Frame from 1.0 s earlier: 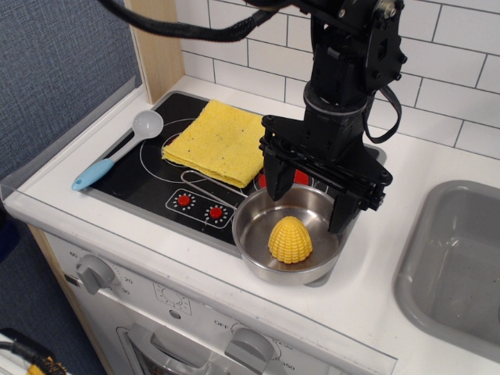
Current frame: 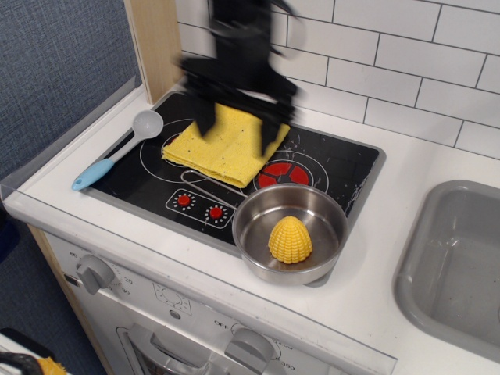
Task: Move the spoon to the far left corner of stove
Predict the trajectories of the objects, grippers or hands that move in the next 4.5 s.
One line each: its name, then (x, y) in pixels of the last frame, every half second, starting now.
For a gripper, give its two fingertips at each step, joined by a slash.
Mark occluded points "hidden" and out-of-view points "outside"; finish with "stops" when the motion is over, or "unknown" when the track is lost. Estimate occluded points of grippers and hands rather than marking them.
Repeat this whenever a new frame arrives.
grey spoon with blue handle: (120, 148) (120, 148) (120, 148) (118, 149) (115, 150) (124, 108) (186, 79) (275, 103) (330, 148) (330, 148)
black robot gripper: (204, 136)/(265, 155) (87, 144)/(141, 152) (45, 154)/(91, 168) (65, 166)/(96, 177) (84, 179)/(102, 185) (94, 138)/(114, 145) (156, 113)/(176, 120) (244, 135)/(267, 144) (296, 173)/(327, 185) (292, 168)/(343, 187)

